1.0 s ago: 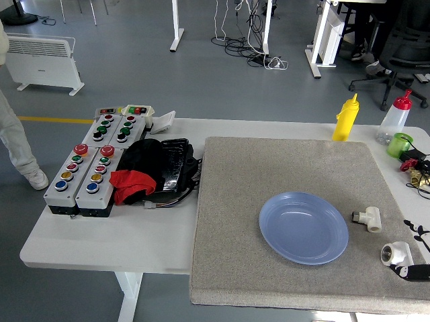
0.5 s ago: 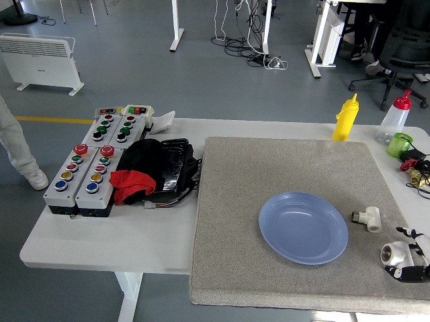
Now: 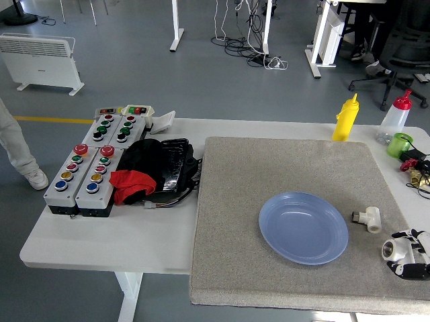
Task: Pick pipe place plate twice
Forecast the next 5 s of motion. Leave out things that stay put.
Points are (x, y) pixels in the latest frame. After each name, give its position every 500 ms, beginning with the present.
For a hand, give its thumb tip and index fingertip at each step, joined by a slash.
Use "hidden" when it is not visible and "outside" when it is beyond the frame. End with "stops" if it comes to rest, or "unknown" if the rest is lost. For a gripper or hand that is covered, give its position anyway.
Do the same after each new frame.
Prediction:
white pipe tee with female thread: (398, 250) (379, 213) (331, 207) (313, 214) stops
white pipe tee with male thread: (368, 219) (368, 219) (368, 219) (368, 219) (368, 219) (368, 219) (368, 219) (368, 217) (368, 212) (374, 191) (337, 194)
black and white robot hand: (388, 263)/(392, 235) (368, 226)/(373, 197) (324, 221)/(320, 192) (312, 227)/(302, 196) (324, 222)/(313, 179) (365, 215)/(361, 173) (363, 227)/(363, 188) (368, 229)/(365, 200) (367, 222)/(360, 200) (372, 202)/(365, 179) (337, 205)/(325, 180)

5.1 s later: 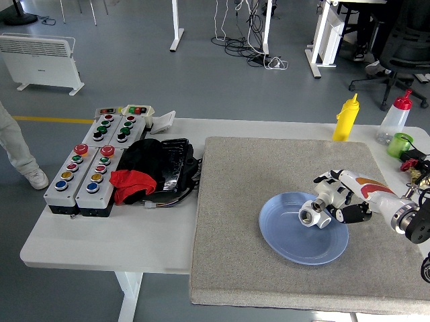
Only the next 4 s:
white pipe tee with male thread: (327, 196) (310, 223) (301, 234) (294, 242) stops
black and white robot hand: (328, 207)/(314, 181) (314, 233)/(296, 206) (312, 237)/(293, 198) (317, 225)/(303, 180) (356, 189)/(357, 143) (401, 173)/(412, 129) outside outside outside

